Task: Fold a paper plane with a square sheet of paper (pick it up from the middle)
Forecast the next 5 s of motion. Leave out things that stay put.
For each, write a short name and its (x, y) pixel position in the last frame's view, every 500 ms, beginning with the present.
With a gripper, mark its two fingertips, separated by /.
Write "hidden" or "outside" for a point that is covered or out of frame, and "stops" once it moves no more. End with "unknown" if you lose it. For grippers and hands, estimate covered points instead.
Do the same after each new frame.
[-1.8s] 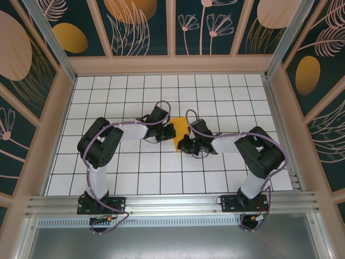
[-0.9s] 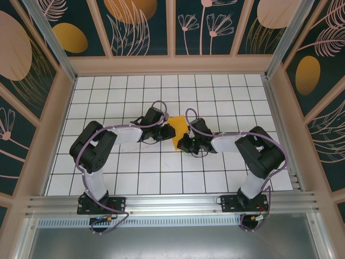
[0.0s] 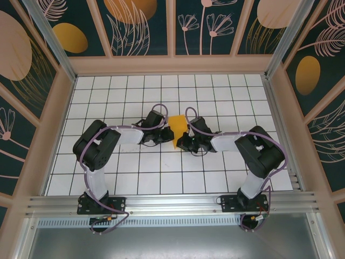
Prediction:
robot's left gripper: (172, 137)/(173, 137) (172, 136)/(173, 136) (172, 135)/(172, 135) (172, 135)/(172, 135) (172, 135)/(172, 135) (172, 135)/(172, 135) (171, 134)/(174, 133) (173, 140)/(174, 139) (176, 145)/(177, 144) (175, 145)/(175, 145) (174, 144)/(174, 144)
robot's right gripper: (177, 145)/(177, 145) (177, 142)/(177, 142) (176, 141)/(176, 141) (174, 145)/(174, 146) (174, 142)/(174, 142) (181, 133)/(181, 133) (181, 134)/(181, 135) (181, 138)/(181, 139) stops

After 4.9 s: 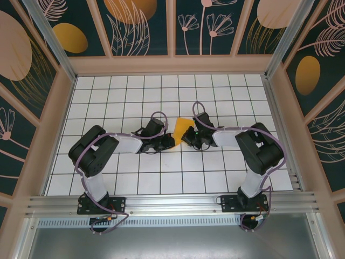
robot's left gripper: (174, 144)/(174, 144) (174, 144)/(174, 144) (173, 144)/(174, 144) (173, 144)/(174, 144) (173, 144)/(174, 144) (176, 142)/(176, 142) (176, 143)/(177, 143) (173, 148)/(173, 148) (169, 152)/(169, 152) (173, 135)/(174, 135) (175, 132)/(175, 132)
robot's right gripper: (183, 140)/(183, 140) (179, 139)/(180, 139) (182, 140)/(182, 140) (194, 131)/(195, 131) (181, 139)/(182, 139) (181, 139)/(181, 139) (181, 139)/(181, 139) (180, 139)/(180, 139) (180, 139)/(180, 139) (182, 125)/(187, 129) (191, 129)/(196, 134)

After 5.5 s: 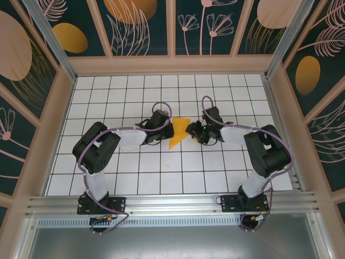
orange folded paper: (180, 131) (180, 131) (180, 131) (180, 132) (181, 133) (183, 135) (183, 135) (183, 135) (185, 135) (186, 135) (188, 135)
robot's left gripper: (172, 132)/(172, 132) (170, 134)/(171, 134) (170, 134)/(171, 134) (170, 134)/(171, 134) (166, 127)/(172, 126) (162, 137)/(172, 139) (169, 136)/(177, 141) (173, 141)/(178, 146) (177, 140)/(178, 141) (177, 140)/(178, 141) (180, 142)/(180, 142)
robot's right gripper: (187, 132)/(192, 137) (185, 132)/(191, 137) (184, 132)/(187, 135) (182, 133)/(184, 134) (185, 129)/(185, 129) (184, 135)/(185, 135) (185, 136)/(185, 136) (185, 136)/(185, 136) (185, 131)/(190, 137) (188, 131)/(194, 136) (186, 133)/(191, 135)

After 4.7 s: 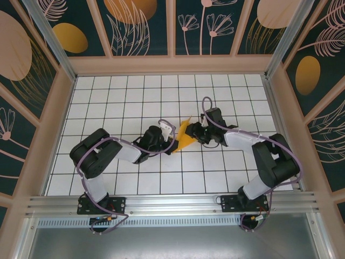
robot's left gripper: (177, 141)/(179, 142) (181, 142)/(181, 142) (182, 143)/(182, 143) (183, 144)/(183, 144) (183, 144)/(186, 145) (181, 141)/(185, 143) (181, 137)/(184, 138) (182, 141)/(183, 141) (181, 141)/(182, 141) (181, 141)/(182, 141) (177, 132)/(179, 132)

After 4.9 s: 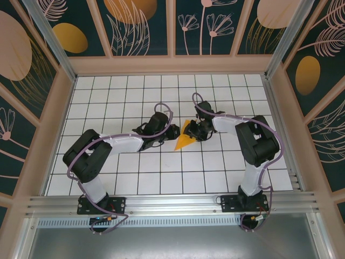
robot's left gripper: (178, 131)/(179, 131) (180, 135)/(182, 135) (182, 140)/(183, 140) stops
robot's right gripper: (187, 136)/(192, 139) (187, 137)/(192, 139) (187, 137)/(192, 139) (188, 137)/(192, 140) (188, 137)/(192, 140) (189, 138)/(192, 140) (189, 137)/(192, 139) (191, 130)/(192, 131) (186, 135)/(187, 135) (186, 136)/(186, 137) (196, 127)/(196, 128)

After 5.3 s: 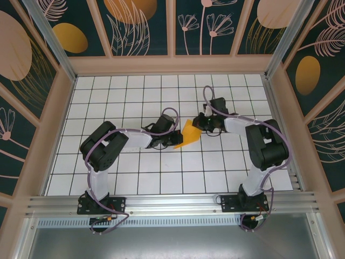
robot's left gripper: (181, 140)/(182, 140) (181, 140)/(181, 140) (181, 141)/(182, 140) (181, 140)/(182, 140) (182, 140)/(182, 140) (184, 142)/(185, 142) (182, 144)/(182, 144) (175, 147)/(176, 147) (175, 145)/(175, 145) (184, 136)/(184, 136) (181, 141)/(181, 141)
robot's right gripper: (193, 124)/(193, 124) (189, 132)/(189, 132) (202, 120)/(202, 120) (192, 123)/(192, 124) (188, 133)/(188, 134) stops

